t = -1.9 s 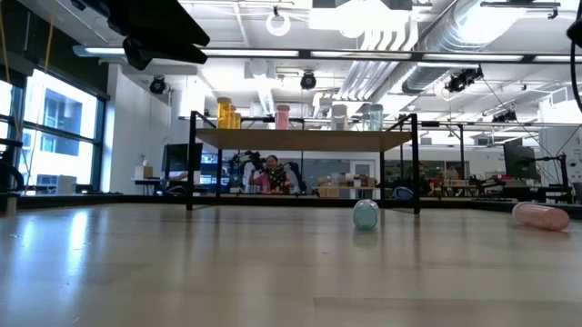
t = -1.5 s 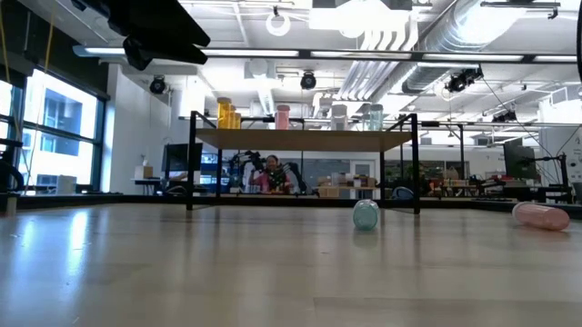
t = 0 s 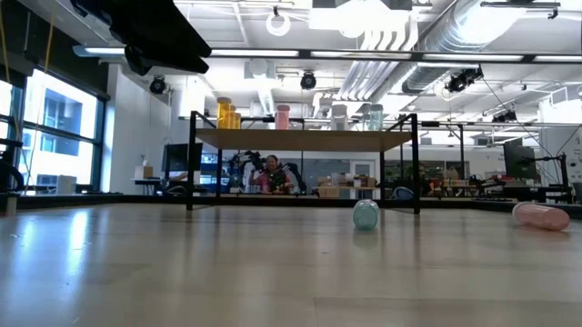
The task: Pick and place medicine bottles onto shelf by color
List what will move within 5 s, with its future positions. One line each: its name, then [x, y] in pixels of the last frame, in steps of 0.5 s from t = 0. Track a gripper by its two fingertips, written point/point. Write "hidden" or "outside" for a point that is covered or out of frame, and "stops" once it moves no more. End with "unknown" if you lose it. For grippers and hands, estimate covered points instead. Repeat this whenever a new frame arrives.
pale purple translucent bottle: hidden [537, 125] [437, 55] [366, 20] [340, 58] [325, 95] [329, 104] [343, 108] [346, 113] stops
robot's right gripper: outside [565, 101]/[527, 107] [389, 9]/[388, 15] outside [332, 42]/[337, 48] [323, 85]/[328, 89] [328, 92]/[333, 95] [341, 94]/[346, 97] [343, 101]/[348, 104] [339, 108]/[345, 111] [339, 108]/[346, 111]

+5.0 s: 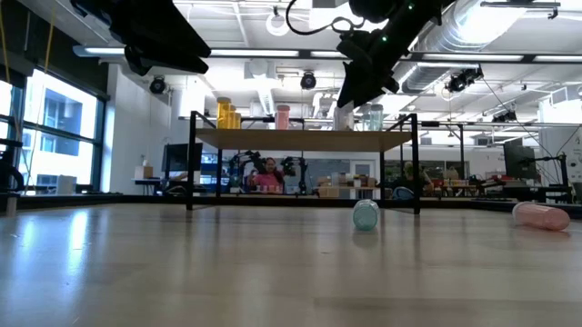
pink medicine bottle: [541, 216] [541, 216] [541, 216] [541, 216] [541, 216] [541, 216] [541, 216] [539, 216] [510, 208] [421, 112] hidden
robot's left gripper: [209, 69]/[211, 56] [208, 69]/[211, 56] [208, 70]/[211, 57] [208, 70]/[211, 57] [208, 70]/[211, 57] [208, 70]/[211, 57] [208, 70]/[211, 57] [208, 70]/[211, 57] [208, 70]/[211, 57] [208, 69]/[211, 57] [224, 68]/[227, 56]
robot's right gripper: [339, 108]/[346, 111] [338, 99]/[348, 105] [362, 58]/[370, 70] [427, 79]/[432, 92] [502, 153]/[515, 159] [530, 182]/[551, 188] [530, 203]/[553, 205] [541, 224]/[557, 221] [528, 224]/[534, 222] [425, 130]/[424, 140] outside/[335, 2]

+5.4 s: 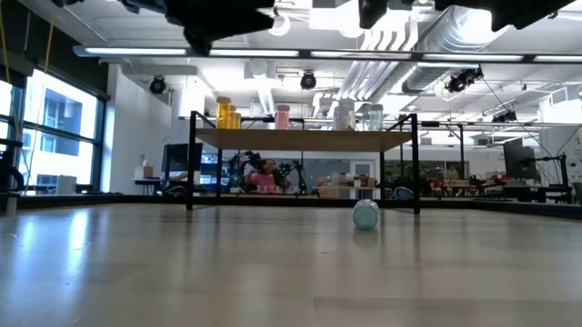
pink medicine bottle: hidden hidden hidden hidden [283, 1] [283, 2] [274, 11] [265, 21] [274, 62] [279, 72] [280, 71]
robot's left gripper: [276, 20]/[278, 3] outside outside outside outside outside outside [280, 9]/[280, 3] [285, 68]/[286, 64] [288, 75]/[289, 71] [287, 75]/[288, 71]
robot's right gripper: outside outside outside outside outside outside outside [308, 37]/[306, 51] outside [291, 2]/[286, 21] [286, 43]/[281, 59]

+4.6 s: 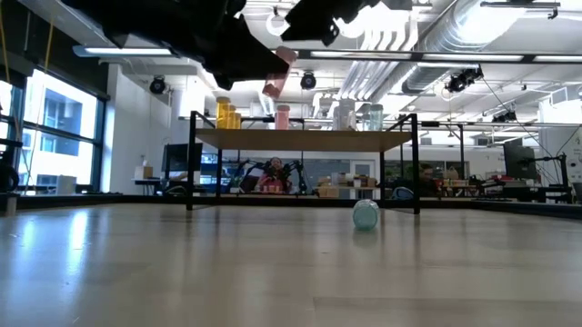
pink medicine bottle: [279, 73] [281, 70] [282, 67] [281, 68] [294, 83] [293, 53] [290, 42] [285, 78] [284, 83] [284, 109] [283, 114]
robot's left gripper: [288, 74]/[289, 70] [287, 74]/[289, 70] [289, 69]/[291, 65] [288, 71]/[290, 66] [273, 87]/[278, 79] [237, 74]/[237, 63] stops
robot's right gripper: [288, 17]/[284, 34] [286, 44]/[281, 59] [285, 49]/[283, 58] [287, 52]/[285, 59] [298, 66]/[296, 73] [299, 73]/[300, 77] [292, 21]/[297, 27] [284, 84]/[288, 87] [283, 66]/[287, 70] [282, 100]/[285, 103] [280, 107]/[283, 109]

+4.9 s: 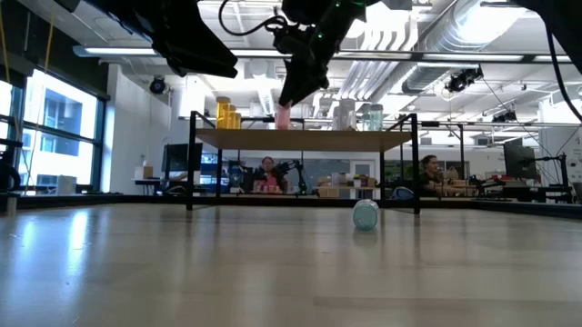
robot's right gripper: [282, 104]/[286, 107] [280, 107]/[284, 110] [278, 108]/[284, 111] [278, 88]/[284, 93] [300, 85]/[304, 90] [297, 115]/[300, 118] [288, 112]/[292, 115] [310, 98]/[313, 104] [319, 72]/[331, 87] [353, 104]/[366, 113] [425, 114]/[428, 116]

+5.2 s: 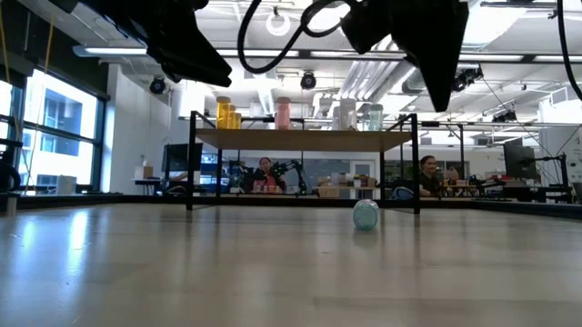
teal medicine bottle: [366, 215] [366, 215] [366, 215] [366, 215] [366, 215] [366, 215] [353, 214] [350, 213] [350, 213] [352, 213] [401, 190]
robot's left gripper: [231, 83]/[231, 74] [232, 81]/[234, 69] [278, 67]/[283, 47] [348, 99]/[364, 79] [357, 167]/[379, 162] [357, 188]/[382, 188] [355, 213]/[379, 215] [346, 226]/[368, 231] [329, 230]/[342, 234] [337, 225]/[343, 228] [388, 206]/[394, 206]
robot's right gripper: [445, 110]/[445, 112] [465, 105]/[461, 105] [438, 38]/[439, 45] [436, 9]/[438, 18] [436, 9]/[438, 18] [434, 10]/[436, 18] [432, 10]/[435, 19] [432, 11]/[435, 19] [432, 11]/[435, 19] [432, 11]/[435, 19] [438, 9]/[439, 18]

